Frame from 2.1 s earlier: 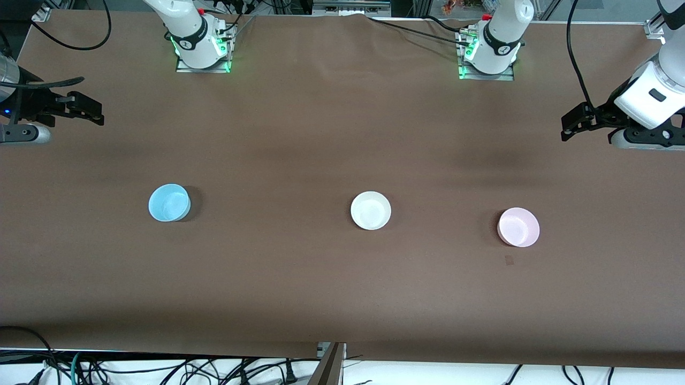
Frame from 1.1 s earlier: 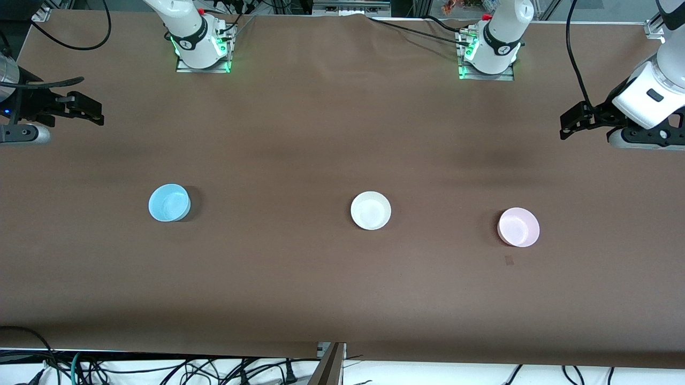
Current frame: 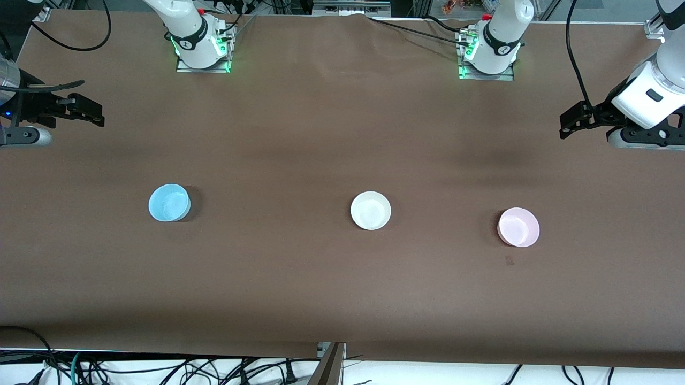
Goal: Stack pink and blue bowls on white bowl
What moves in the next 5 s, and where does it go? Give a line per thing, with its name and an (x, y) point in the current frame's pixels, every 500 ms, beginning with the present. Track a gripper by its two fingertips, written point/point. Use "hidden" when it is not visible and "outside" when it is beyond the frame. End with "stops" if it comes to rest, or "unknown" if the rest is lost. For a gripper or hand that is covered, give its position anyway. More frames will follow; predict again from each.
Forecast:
pink bowl: (518, 227) (518, 227) (518, 227) (518, 227) (518, 227) (518, 227) (518, 226) (512, 224) (471, 216) (417, 206) (370, 198)
robot's left gripper: (562, 136)/(604, 138) (562, 136)/(605, 138) (564, 148)/(604, 149) (563, 192)/(599, 195) (543, 220)/(574, 228) (526, 226)/(553, 238) (530, 231)/(537, 235) (527, 233)/(528, 233) (482, 229)/(483, 229) (419, 208)/(419, 209) (387, 201)/(387, 202)
robot's right gripper: (56, 124)/(100, 123) (56, 124)/(100, 123) (56, 124)/(100, 123) (55, 125)/(100, 123) (63, 131)/(106, 130) (69, 144)/(110, 143) (70, 175)/(108, 173) (103, 201)/(135, 201) (121, 203)/(150, 204) (129, 202)/(155, 203) (135, 205)/(160, 205)

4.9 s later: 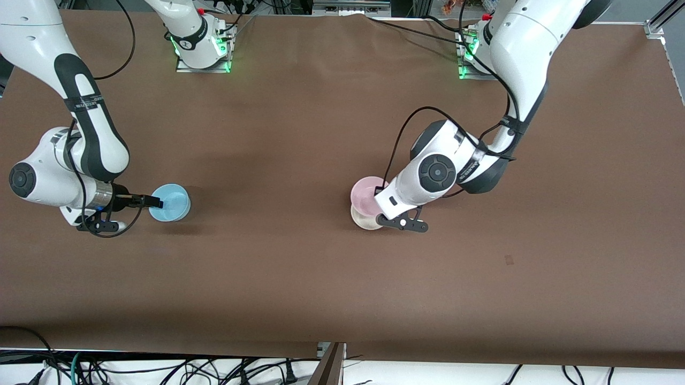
blue bowl: (169, 202) (169, 202) (169, 202) (169, 202) (169, 205) (167, 210) (165, 209) (180, 202) (215, 196) (269, 194) (323, 193)
robot's left gripper: (389, 200)/(390, 200) (387, 207)/(388, 207) (386, 210)/(387, 211) (388, 211)/(389, 211) (387, 209)/(388, 209) (387, 208)/(388, 208) (386, 207)/(387, 208) (381, 206)/(388, 207) (384, 203)/(412, 207) (451, 184)/(488, 190) (522, 161)/(565, 165)
robot's right gripper: (135, 204)/(159, 205) (139, 208)/(163, 208) (145, 209)/(161, 209) (149, 209)/(159, 209) (153, 209)/(154, 209) (150, 212)/(150, 212) (146, 212)/(146, 212) (161, 208)/(162, 208) (196, 202)/(196, 202) (254, 190)/(255, 190) (315, 190)/(316, 190)

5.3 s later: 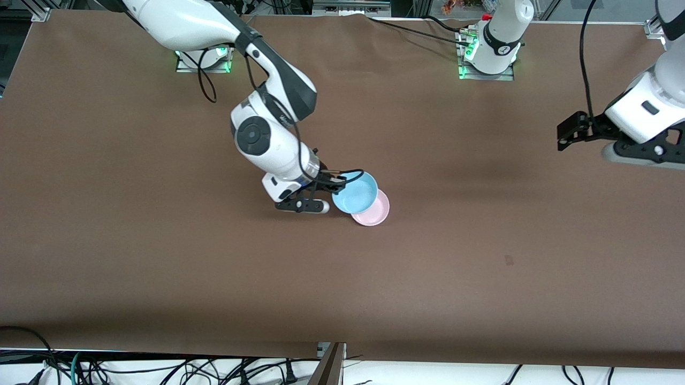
blue bowl: (354, 192) (367, 195) (369, 200) stops
robot's right gripper: (335, 192)/(335, 192) (349, 194)/(350, 194) (349, 203)/(349, 203) (351, 204)/(352, 204) (353, 203)/(354, 203) (352, 203)/(353, 203) (351, 203)/(352, 203) (349, 201)/(350, 201) (349, 201)/(350, 201) (343, 202)/(358, 202) (319, 207)/(349, 207)

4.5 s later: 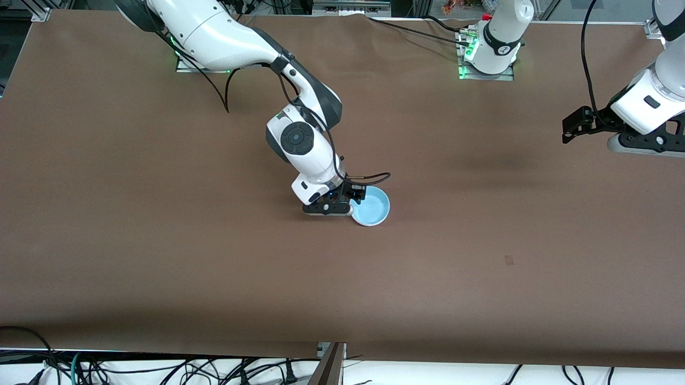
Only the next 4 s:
robot's right gripper: (343, 202)/(357, 202) (319, 207)/(350, 207) (255, 202)/(288, 195) (161, 186)/(199, 174) (89, 153)/(135, 142) (54, 126)/(102, 120) (67, 115)/(112, 111) (67, 115)/(111, 112) (55, 115)/(99, 113)

